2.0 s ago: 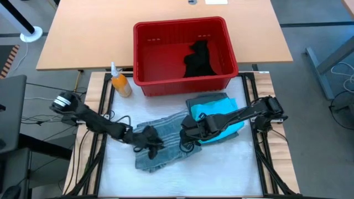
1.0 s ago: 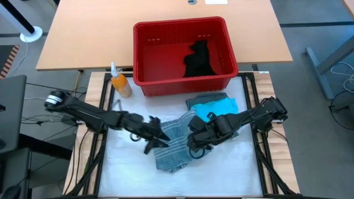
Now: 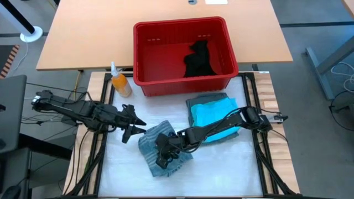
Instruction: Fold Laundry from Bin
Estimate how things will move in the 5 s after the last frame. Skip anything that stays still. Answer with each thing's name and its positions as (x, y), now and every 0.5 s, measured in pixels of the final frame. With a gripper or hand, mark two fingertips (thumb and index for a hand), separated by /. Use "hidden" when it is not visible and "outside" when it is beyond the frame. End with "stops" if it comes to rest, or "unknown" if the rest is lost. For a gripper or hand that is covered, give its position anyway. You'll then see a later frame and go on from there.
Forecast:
blue striped garment: (164, 149) (163, 149) (162, 150) (163, 151) (164, 153) (164, 154) (164, 154) (163, 153) (160, 152) (164, 151) (177, 144)
robot's left gripper: (146, 125)/(146, 131) (158, 141)/(158, 147) (150, 156)/(148, 161) (147, 150)/(146, 156) (149, 145)/(148, 152) (154, 140)/(153, 147) (148, 129)/(150, 135) (148, 133)/(151, 138) (148, 139)/(151, 144) (154, 147)/(155, 148) (168, 142)/(168, 143)
robot's right gripper: (157, 156)/(159, 153) (161, 160)/(165, 151) (153, 171)/(157, 162) (155, 179)/(160, 172) (159, 174)/(163, 166) (179, 170)/(188, 168) (182, 168)/(189, 168) (181, 163)/(188, 164) (174, 162)/(181, 163) (175, 154)/(175, 154) (183, 141)/(184, 140)

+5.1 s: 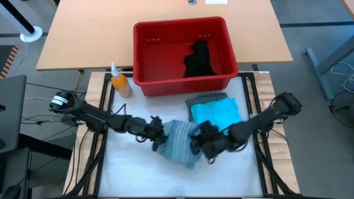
blue striped garment: (180, 142) (217, 115) (219, 115) (220, 116) stops
robot's left gripper: (173, 139)/(173, 140) (210, 119)/(210, 119) (209, 117)/(209, 118) (208, 118)/(208, 118) (205, 115)/(209, 119) (194, 102)/(199, 107) (199, 114)/(203, 119) (194, 114)/(197, 120) (193, 110)/(197, 116) (181, 99)/(185, 106) (160, 74)/(163, 82)
robot's right gripper: (191, 135)/(191, 135) (232, 104)/(233, 104) (236, 106)/(237, 105) (238, 105)/(243, 99) (216, 111)/(221, 104) (210, 120)/(215, 114) (208, 120)/(212, 113) (208, 132)/(212, 124) (206, 138)/(209, 129) (207, 94)/(213, 85) (195, 55)/(203, 52)

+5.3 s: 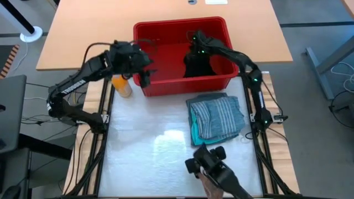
black shirt: (199, 62) (197, 61) (195, 58) (191, 61) (186, 100) (180, 139) (177, 156) (176, 157) (175, 155) (174, 153) (174, 147)
human hand: (207, 175)/(199, 173) (210, 185)/(204, 182) (212, 191)/(206, 187) outside outside outside outside outside outside outside outside
robot's left gripper: (153, 61)/(156, 69) (149, 56)/(151, 63) (154, 65)/(156, 71) (162, 97)/(164, 103) (165, 120)/(165, 128) (138, 137)/(138, 144) (130, 148)/(129, 159) (142, 150)/(141, 160) (146, 142)/(147, 152) (157, 143)/(159, 152) (156, 153)/(156, 154)
robot's right gripper: (192, 56)/(199, 54) (192, 66)/(192, 66) (191, 37)/(192, 37) (228, 59)/(228, 58) (215, 118)/(215, 117) (170, 142)/(170, 141) (154, 151)/(155, 150) (167, 154)/(170, 148) (198, 160)/(200, 148) (212, 161)/(216, 151) (210, 164)/(211, 161)

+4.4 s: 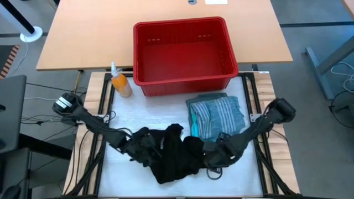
black shirt: (174, 154) (174, 148) (174, 143) (170, 136) (175, 138) (181, 142) (182, 142) stops
robot's left gripper: (155, 143)/(158, 152) (156, 153)/(156, 154) (157, 129)/(157, 130) (140, 112)/(140, 112) (139, 123)/(140, 126) (136, 134)/(138, 143) (158, 140)/(160, 149) (166, 152)/(165, 162) (160, 147)/(160, 156) (162, 149)/(162, 157) (165, 153)/(166, 160)
robot's right gripper: (213, 158)/(217, 148) (213, 162)/(217, 156) (198, 158)/(198, 158) (201, 128)/(201, 128) (206, 137)/(206, 136) (203, 129)/(203, 128) (202, 124)/(202, 124) (201, 125)/(200, 124) stops

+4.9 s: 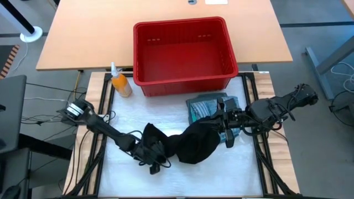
black shirt: (185, 142) (184, 142) (176, 149) (167, 157) (168, 150) (174, 132) (165, 139) (170, 117) (167, 113) (164, 131) (166, 142)
robot's left gripper: (165, 154)/(166, 162) (164, 151)/(165, 152) (146, 140)/(146, 140) (118, 135)/(118, 135) (109, 140)/(109, 140) (122, 132)/(122, 132) (126, 129)/(126, 129) (129, 112)/(129, 112) (117, 92)/(117, 92) (128, 141)/(128, 141) (122, 155)/(122, 155)
robot's right gripper: (199, 122)/(199, 122) (199, 124)/(199, 124) (199, 125)/(199, 124) (204, 145)/(204, 144) (222, 116)/(222, 115) (218, 104)/(218, 104) (206, 143)/(206, 142) (199, 125)/(199, 124) (201, 101)/(201, 100) (207, 164)/(207, 163) (202, 176)/(203, 175)

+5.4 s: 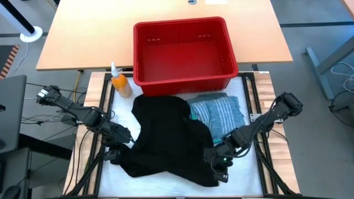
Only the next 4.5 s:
black shirt: (167, 143) (167, 143) (167, 144) (166, 144) (166, 143) (162, 135) (170, 116) (174, 118) (177, 121) (180, 123)
robot's left gripper: (121, 157)/(121, 157) (119, 158)/(119, 158) (121, 156)/(121, 156) (123, 155)/(123, 155) (125, 156)/(125, 156) (110, 129)/(110, 129) (111, 125)/(111, 125) (114, 128)/(113, 131) (141, 133)/(140, 139) (147, 133)/(149, 139)
robot's right gripper: (216, 177)/(217, 173) (207, 142)/(210, 137) (206, 132)/(210, 128) (203, 138)/(205, 135) (200, 134)/(200, 134) (211, 102)/(211, 102) (227, 86)/(227, 86) (226, 87)/(226, 87) (226, 88)/(226, 87) (224, 91)/(224, 91)

